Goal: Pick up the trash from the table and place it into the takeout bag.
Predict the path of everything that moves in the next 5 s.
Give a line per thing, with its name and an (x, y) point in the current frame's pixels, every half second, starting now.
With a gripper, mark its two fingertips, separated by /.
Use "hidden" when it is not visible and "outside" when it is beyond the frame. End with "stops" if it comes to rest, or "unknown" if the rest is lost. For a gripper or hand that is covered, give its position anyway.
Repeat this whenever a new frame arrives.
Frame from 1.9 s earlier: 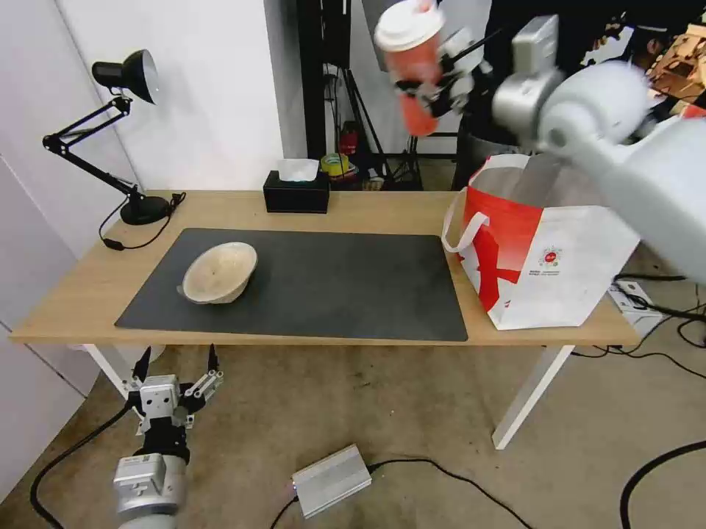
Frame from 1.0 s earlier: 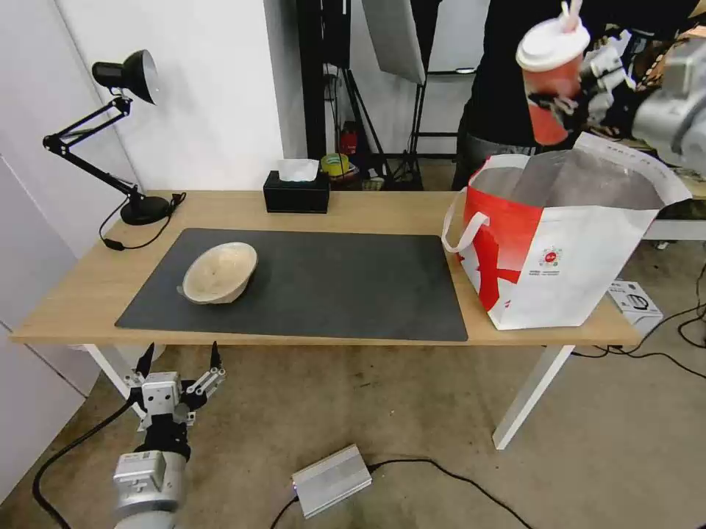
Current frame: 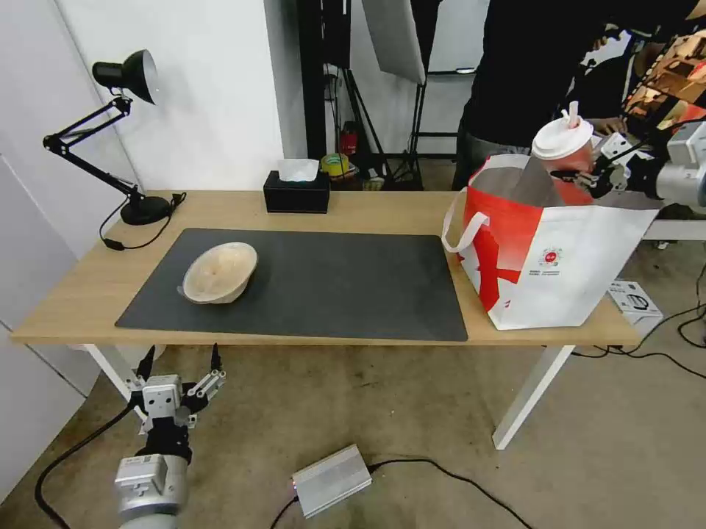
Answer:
red paper cup with white lid: (566, 160) (560, 166) (530, 184) hidden hidden hidden hidden hidden hidden hidden hidden
robot's left gripper: (152, 351)/(217, 346) (154, 352)/(218, 347) (156, 351)/(220, 347) (154, 350)/(219, 346) (153, 348)/(218, 344) (151, 348)/(217, 344) (148, 349)/(215, 345) (138, 359)/(206, 352) (140, 359)/(208, 352) stops
robot's right gripper: (558, 170)/(555, 173) (557, 176)/(555, 179) (561, 162)/(543, 185) (572, 151)/(542, 192) (581, 128)/(546, 170) (575, 49)/(524, 95) (600, 15)/(528, 50) (634, 82)/(553, 106) (586, 231)/(516, 238) (546, 302)/(483, 305) (533, 333)/(474, 334)

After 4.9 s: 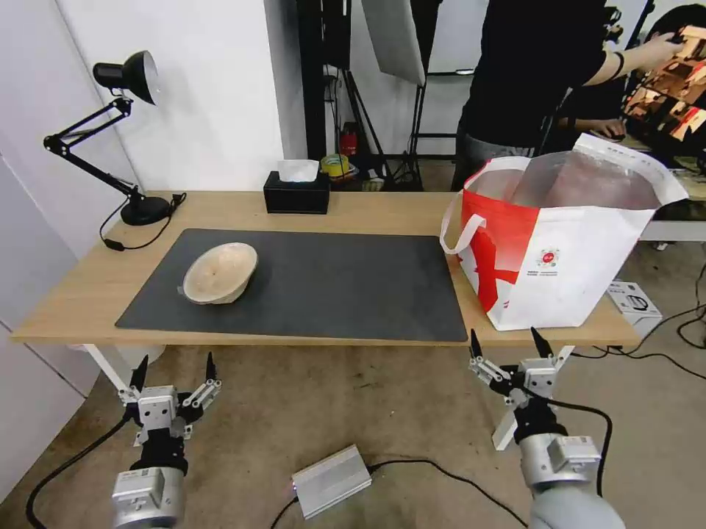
robot's left gripper: (145, 361)/(211, 355) (146, 362)/(212, 356) (146, 361)/(212, 356) (144, 348)/(212, 346) (148, 340)/(216, 342) (153, 304)/(222, 320) (170, 277)/(230, 302) (169, 260)/(226, 289) (172, 252)/(228, 284) (194, 262)/(242, 298) (204, 273)/(245, 312)
robot's right gripper: (532, 329)/(474, 331) (535, 349)/(478, 349) (535, 356)/(478, 356) (534, 353)/(477, 354) (535, 347)/(477, 349) (533, 336)/(475, 340) (532, 339)/(475, 344) (531, 352)/(475, 356) (532, 357)/(475, 360) (532, 356)/(475, 359) (526, 353)/(471, 356)

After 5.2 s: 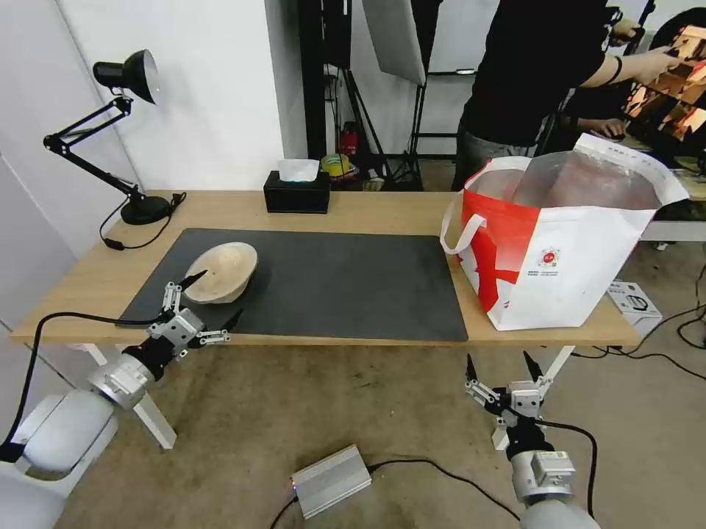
robot's left gripper: (203, 273)/(243, 312) (203, 264)/(241, 302) (198, 261)/(236, 298) (196, 263)/(232, 299) (197, 263)/(233, 298) (206, 266)/(239, 300) (210, 270)/(241, 304) (207, 273)/(238, 306) (202, 269)/(233, 302) (200, 267)/(231, 300) (212, 270)/(228, 287)

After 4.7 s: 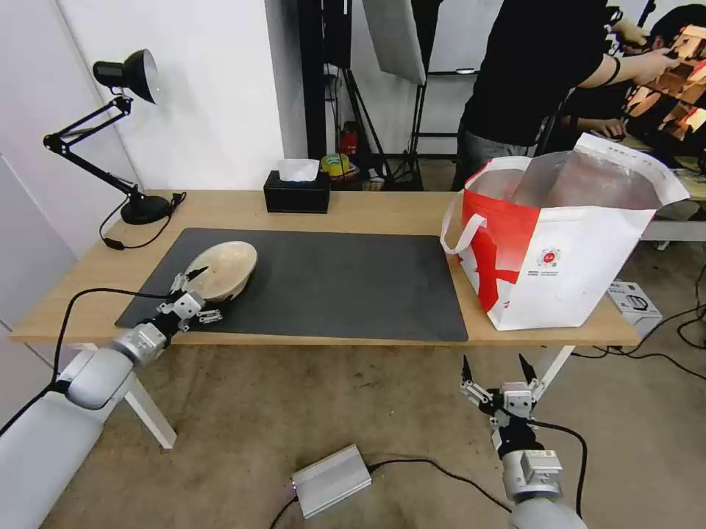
beige paper bowl: (219, 271) (212, 269) (227, 246) (246, 218) (266, 190) (292, 160) (345, 138) (417, 129) (461, 140) (503, 150) (538, 144)
robot's left gripper: (205, 268)/(231, 296) (215, 276)/(224, 286) (218, 284)/(218, 284) (229, 258)/(229, 258) (276, 213)/(276, 213) (294, 174)/(294, 175) (360, 161)/(360, 161) (426, 155)/(426, 155) (462, 167)/(462, 167) (498, 183)/(498, 183) (524, 178)/(524, 178)
robot's right gripper: (520, 357)/(466, 358) (519, 357)/(465, 358) (518, 357)/(464, 359) (517, 354)/(463, 355) (514, 354)/(460, 355) (517, 357)/(462, 358) (526, 357)/(470, 359) (530, 359)/(475, 360) (534, 363)/(478, 363) stops

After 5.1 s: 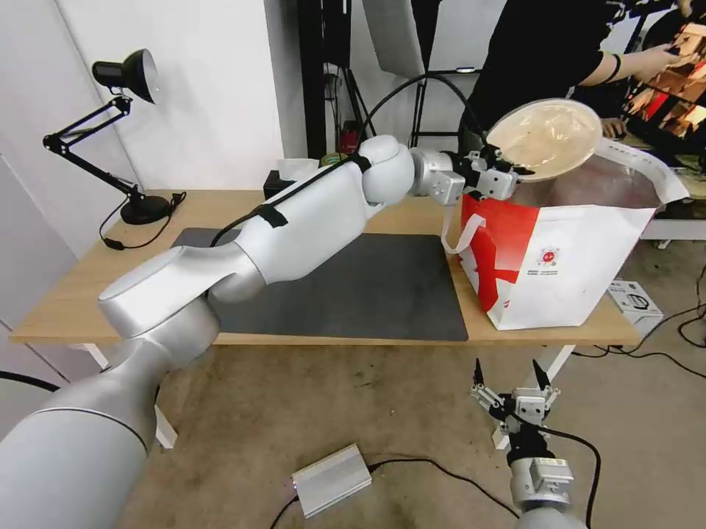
beige paper bowl: (544, 141) (570, 132) (572, 143) (574, 150) hidden hidden hidden (512, 214) stops
robot's left gripper: (531, 173)/(531, 174) (556, 164)/(555, 165) (557, 179)/(557, 179) (557, 187)/(557, 187) (568, 173)/(559, 194) (575, 150)/(554, 204) (582, 102)/(565, 171) outside/(497, 39) outside/(310, 42) (160, 96)/(219, 144) (125, 196)/(191, 224)

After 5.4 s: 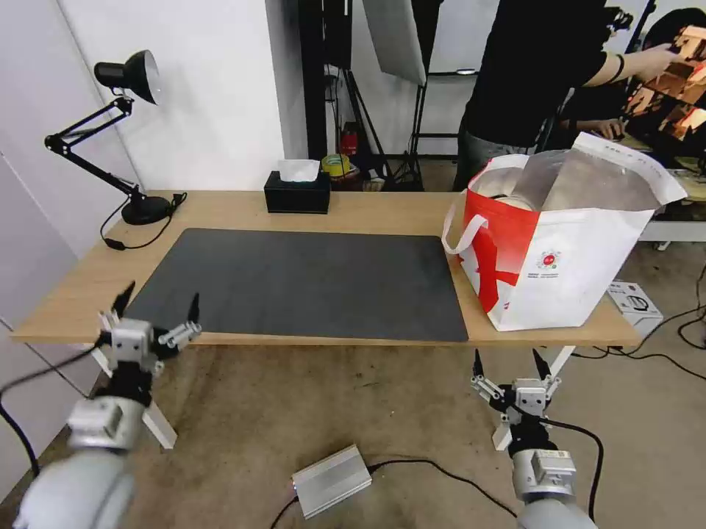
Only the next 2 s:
robot's left gripper: (133, 289)/(199, 299) (161, 334)/(225, 338) (172, 346)/(235, 350) stops

